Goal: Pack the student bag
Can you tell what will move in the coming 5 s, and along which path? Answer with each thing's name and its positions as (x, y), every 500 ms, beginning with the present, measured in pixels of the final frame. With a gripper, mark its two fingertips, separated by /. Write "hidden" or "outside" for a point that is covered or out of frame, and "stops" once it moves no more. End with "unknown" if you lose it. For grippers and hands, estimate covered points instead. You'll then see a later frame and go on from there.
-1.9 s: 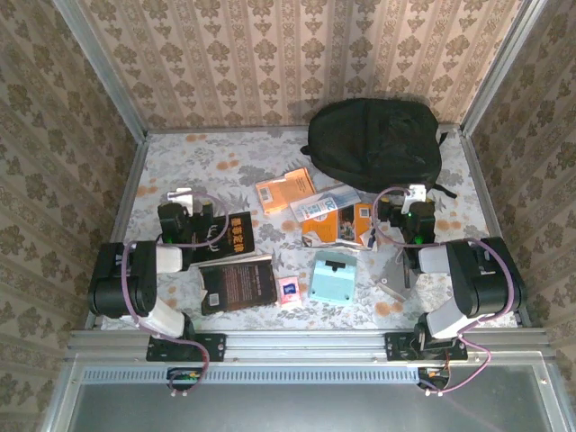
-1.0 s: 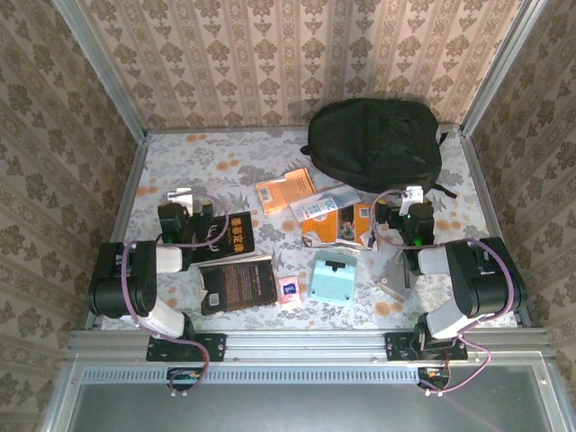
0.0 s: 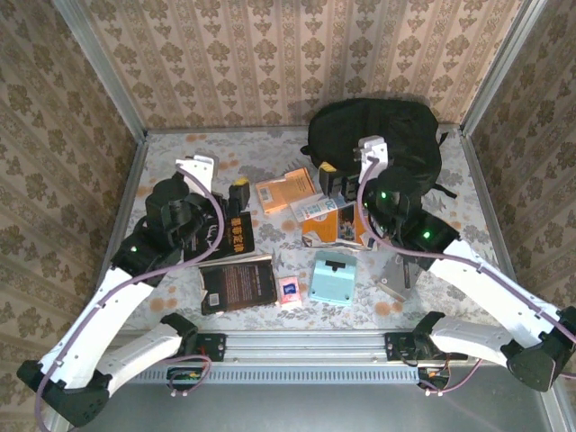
black backpack: (374, 145) (374, 145) (374, 145) (374, 145) (373, 145) (370, 148) (355, 162) (340, 176) (337, 181) (338, 183) (337, 187)
left gripper: (241, 182)/(187, 171) (240, 222)/(199, 218) (239, 247)/(206, 245) (239, 248)/(206, 245) (239, 248)/(205, 245) (237, 247)/(203, 244) (228, 242)/(194, 242) (219, 237)/(185, 239) (245, 225)/(222, 219) (279, 211)/(270, 195) (278, 222)/(273, 211)
right gripper: (326, 166)/(377, 162) (327, 162)/(365, 165) (323, 155)/(352, 162) (314, 152)/(337, 157) (310, 157)/(324, 159) (305, 167)/(311, 167) (291, 194)/(297, 197) (276, 221)/(282, 227) (303, 220)/(310, 229) (340, 212)/(349, 223) (333, 228)/(346, 240)

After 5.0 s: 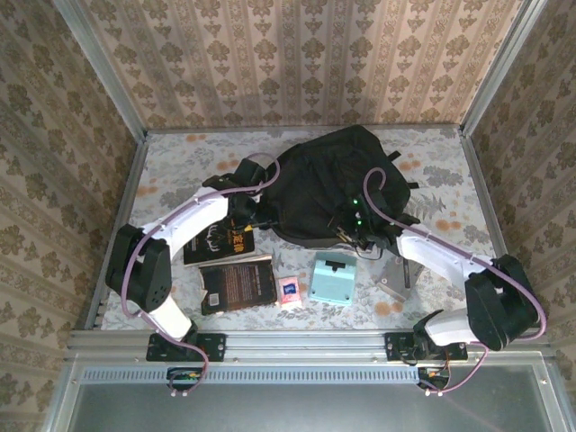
black backpack: (337, 187) (337, 188) (337, 188) (337, 187) (337, 185) (335, 183) (331, 183) stops
left gripper: (278, 222)/(273, 211) (282, 226)/(275, 213) (282, 226)/(276, 215) (283, 227)/(277, 216) (284, 222)/(268, 213) (300, 230)/(283, 223) (308, 241)/(295, 235) (306, 248)/(297, 243) (305, 250)/(297, 245) (305, 249)/(297, 244) (321, 235)/(313, 235)
right gripper: (333, 228)/(346, 240) (343, 229)/(355, 245) (339, 232)/(350, 247) (335, 234)/(346, 249) (332, 229)/(344, 246) (333, 222)/(345, 241) (337, 218)/(348, 238) (340, 214)/(353, 237) (356, 215)/(361, 234) (351, 222)/(359, 239) (352, 221)/(359, 237)

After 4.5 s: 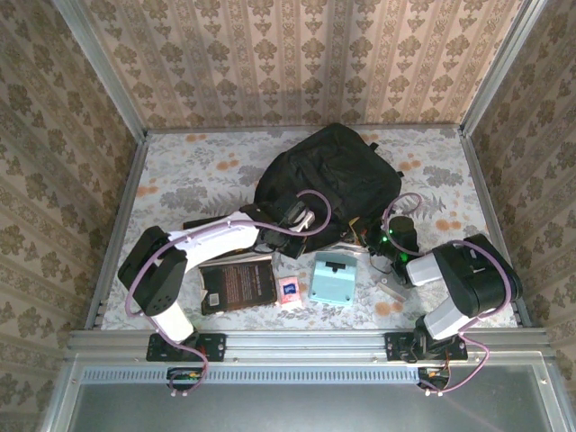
black backpack: (327, 184) (330, 185) (333, 187) (336, 188) (337, 188) (338, 189) (343, 188) (344, 188) (339, 179) (334, 168) (340, 165)
left gripper: (305, 249)/(297, 244) (321, 235)/(313, 235) (337, 220)/(329, 227) (343, 215)/(336, 223) (340, 216)/(337, 223) (338, 218)/(338, 223) (317, 223)/(316, 228) (293, 219)/(291, 224) (286, 206)/(285, 211) (296, 194)/(294, 197) (312, 188)/(310, 191)
right gripper: (351, 222)/(359, 239) (352, 221)/(359, 237) (353, 219)/(358, 236) (353, 219)/(359, 236) (354, 220)/(359, 237) (356, 221)/(360, 239) (356, 220)/(360, 239) (355, 220)/(361, 235) (349, 207)/(357, 219) (346, 189)/(355, 201) (362, 193)/(370, 209)

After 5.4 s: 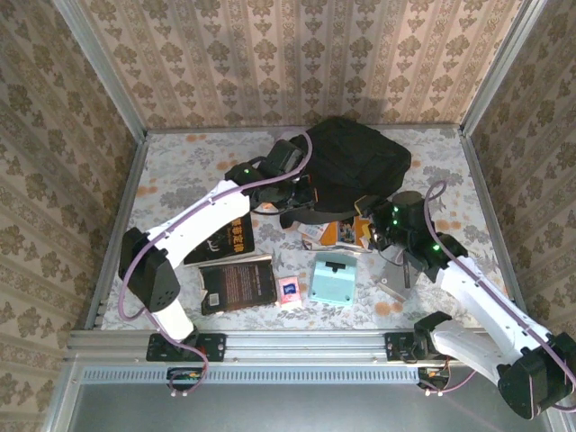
black backpack: (346, 168) (345, 170) (344, 169) (343, 169) (342, 168) (342, 168) (341, 169) (339, 170) (337, 170) stops
left gripper: (316, 200)/(313, 203) (315, 203)/(312, 206) (312, 205)/(310, 208) (310, 207)/(307, 211) (307, 209)/(305, 213) (306, 212)/(303, 216) (298, 212)/(295, 215) (287, 204)/(284, 208) (294, 200)/(291, 204) (313, 202)/(310, 206) (328, 204)/(326, 209)
right gripper: (357, 203)/(367, 232) (334, 203)/(345, 235) (332, 208)/(342, 235) (329, 213)/(340, 235) (328, 217)/(337, 235) (328, 217)/(337, 234) (327, 220)/(335, 232) (329, 217)/(337, 225) (340, 211)/(348, 221) (353, 207)/(363, 221) (362, 205)/(373, 225)

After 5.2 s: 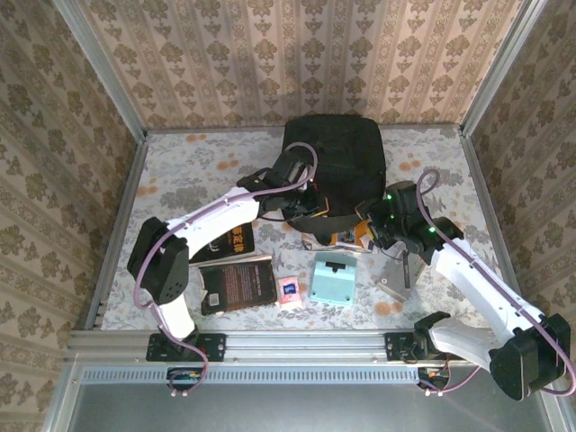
black backpack: (334, 174) (335, 174) (335, 175) (334, 175) (334, 175) (333, 174) (320, 174) (289, 180) (258, 185) (251, 186) (249, 186)
left gripper: (328, 208)/(327, 212) (325, 210)/(323, 213) (318, 210)/(316, 213) (310, 208)/(307, 211) (301, 206)/(299, 210) (298, 202)/(296, 205) (295, 201)/(292, 205) (285, 210)/(283, 214) (276, 219)/(273, 223) (270, 222)/(267, 226) (265, 223)/(263, 228)
right gripper: (357, 209)/(369, 233) (342, 208)/(353, 234) (336, 210)/(346, 234) (336, 215)/(345, 233) (336, 219)/(343, 232) (335, 217)/(342, 226) (330, 210)/(337, 218) (319, 202)/(326, 210) (307, 193)/(315, 202) (295, 203)/(305, 214) (283, 217)/(296, 231)

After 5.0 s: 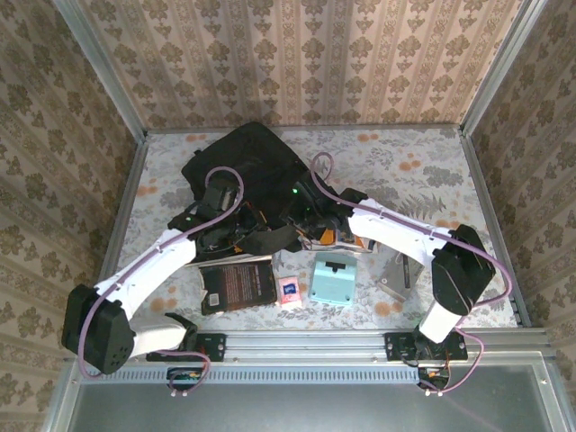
left gripper: (265, 223)/(263, 228) (263, 226)/(261, 230) (262, 227)/(259, 230) (261, 227)/(258, 230) (259, 229)/(256, 233) (258, 232)/(255, 235) (258, 234)/(254, 237) (256, 243)/(252, 245) (246, 247)/(241, 247) (234, 241)/(229, 241) (222, 225)/(218, 225)
right gripper: (283, 217)/(296, 231) (284, 221)/(296, 233) (282, 220)/(297, 236) (277, 225)/(292, 245) (279, 222)/(293, 240) (278, 221)/(292, 238) (277, 221)/(289, 238) (277, 224)/(290, 240) (279, 224)/(291, 240) (282, 221)/(294, 238) (284, 217)/(296, 234)

